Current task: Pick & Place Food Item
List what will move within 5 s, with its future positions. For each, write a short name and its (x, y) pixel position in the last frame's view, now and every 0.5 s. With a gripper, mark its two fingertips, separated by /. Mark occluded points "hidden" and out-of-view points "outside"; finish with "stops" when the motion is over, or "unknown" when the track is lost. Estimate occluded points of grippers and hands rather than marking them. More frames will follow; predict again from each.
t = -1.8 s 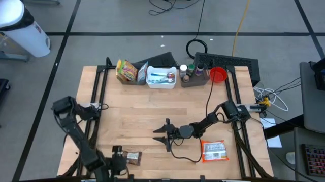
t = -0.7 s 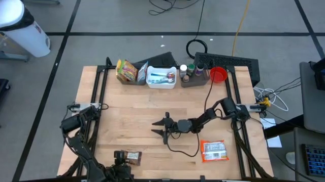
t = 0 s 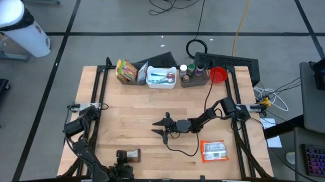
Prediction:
brown snack packet: (129, 156) (129, 152) (128, 149) (130, 145) (133, 143) (132, 137) (138, 133) stops
robot's left gripper: (129, 157)/(128, 163) (126, 149)/(127, 154) (127, 150)/(127, 152) (124, 147)/(124, 147) (127, 143)/(127, 143) (127, 132)/(127, 132) (126, 126)/(126, 126) (131, 124)/(131, 126) (131, 121)/(133, 127) (129, 126)/(131, 133) (130, 129)/(132, 136)
robot's right gripper: (152, 130)/(152, 125) (152, 130)/(152, 125) (152, 130)/(152, 125) (152, 130)/(152, 125) (152, 130)/(152, 125) (153, 138)/(152, 132) (153, 139)/(152, 131) (149, 145)/(148, 138) (148, 141)/(147, 134) (147, 139)/(145, 132) (146, 126)/(145, 121)

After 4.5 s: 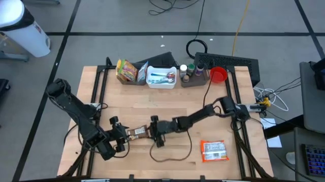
robot's left gripper: (129, 127)/(131, 134) (130, 129)/(132, 136) (131, 128)/(133, 135) (132, 126)/(134, 132) (135, 120)/(136, 127) (144, 121)/(143, 127) (145, 120)/(145, 125) (143, 124)/(143, 128) (141, 128)/(141, 130) (141, 128)/(141, 129) (145, 125)/(145, 125)
robot's right gripper: (146, 138)/(145, 131) (146, 126)/(146, 121) (147, 127)/(147, 122) (147, 127)/(147, 122) (149, 130)/(149, 125) (158, 134)/(158, 128) (167, 134)/(166, 127) stops

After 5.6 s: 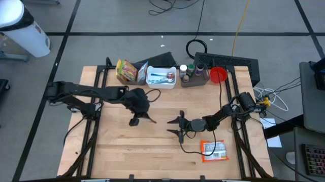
brown snack packet: (146, 117) (149, 119) (152, 121) (153, 122) (153, 121) (153, 121) (155, 118) (170, 101) (194, 77) (200, 74) (199, 74)
robot's left gripper: (149, 119)/(149, 119) (153, 120)/(153, 120) (154, 119)/(154, 119) (154, 119)/(154, 119) (153, 118)/(153, 118) (153, 117)/(153, 118) (155, 111)/(154, 116) (152, 110)/(151, 115) (156, 108)/(155, 114) (156, 111)/(154, 116) (161, 104)/(160, 110)
robot's right gripper: (167, 130)/(167, 123) (165, 127)/(166, 121) (157, 128)/(157, 120) (154, 126)/(155, 119) (155, 124)/(155, 122) (155, 121)/(155, 121) (157, 119)/(157, 119) (172, 103)/(172, 103) (194, 75)/(194, 75) (201, 70)/(201, 70) (199, 68)/(199, 68)

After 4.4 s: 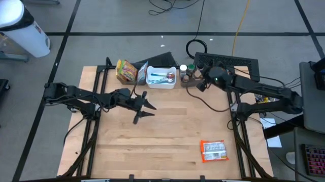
robot's left gripper: (156, 109)/(155, 115) (159, 107)/(158, 113) (161, 98)/(161, 103) (161, 97)/(161, 102) (161, 97)/(161, 102) (161, 97)/(161, 102) (161, 97)/(161, 102) (160, 96)/(160, 101) (158, 104)/(158, 109) (156, 128)/(154, 133) (155, 134)/(153, 140)
robot's right gripper: (200, 71)/(200, 71) (200, 68)/(200, 68) (198, 69)/(198, 69) (195, 71)/(195, 71) (196, 73)/(196, 73) (195, 74)/(196, 73) (196, 71)/(199, 68) (195, 76)/(197, 73) (192, 112)/(194, 109) (193, 133)/(194, 130) (197, 141)/(199, 139)

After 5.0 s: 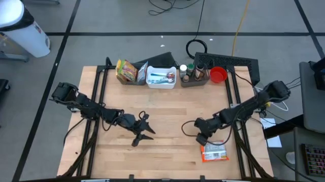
orange snack packet: (214, 151) (214, 151) (214, 151) (214, 151) (214, 151) (215, 152) (215, 152) (214, 152) (201, 148) (180, 136) (169, 122)
robot's left gripper: (155, 134)/(153, 140) (156, 133)/(154, 138) (158, 130)/(156, 135) (157, 131)/(156, 136) (157, 131)/(156, 137) (158, 130)/(156, 135) (158, 130)/(156, 135) (158, 130)/(156, 135) (158, 127)/(157, 133) (159, 124)/(158, 130) (159, 117)/(158, 123)
robot's right gripper: (197, 141)/(199, 139) (200, 138)/(200, 135) (201, 139)/(201, 136) (203, 141)/(203, 139) (202, 143)/(202, 141) (203, 145)/(202, 142) (203, 144)/(202, 143) (204, 145)/(204, 145) (193, 143)/(193, 143) (174, 127)/(174, 127) (167, 111)/(167, 111)

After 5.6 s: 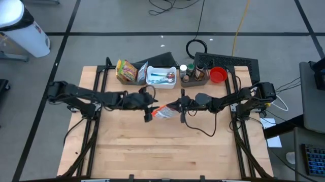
orange snack packet: (165, 112) (164, 110) (163, 110) (163, 109) (164, 109) (161, 106) (158, 103) (149, 84) (141, 74) (134, 66) (131, 66)
robot's left gripper: (158, 102)/(160, 107) (160, 100)/(161, 105) (161, 104)/(163, 109) (161, 104)/(162, 108) (162, 106)/(162, 106) (162, 106)/(163, 106) (156, 101)/(156, 101) (147, 85)/(147, 85) (137, 70)/(137, 70) (132, 64)/(132, 64) (131, 64)/(131, 64)
robot's right gripper: (167, 105)/(167, 105) (166, 104)/(166, 104) (166, 103)/(166, 103) (166, 103)/(166, 103) (166, 103)/(166, 103) (166, 104)/(167, 102) (166, 103)/(168, 97) stops

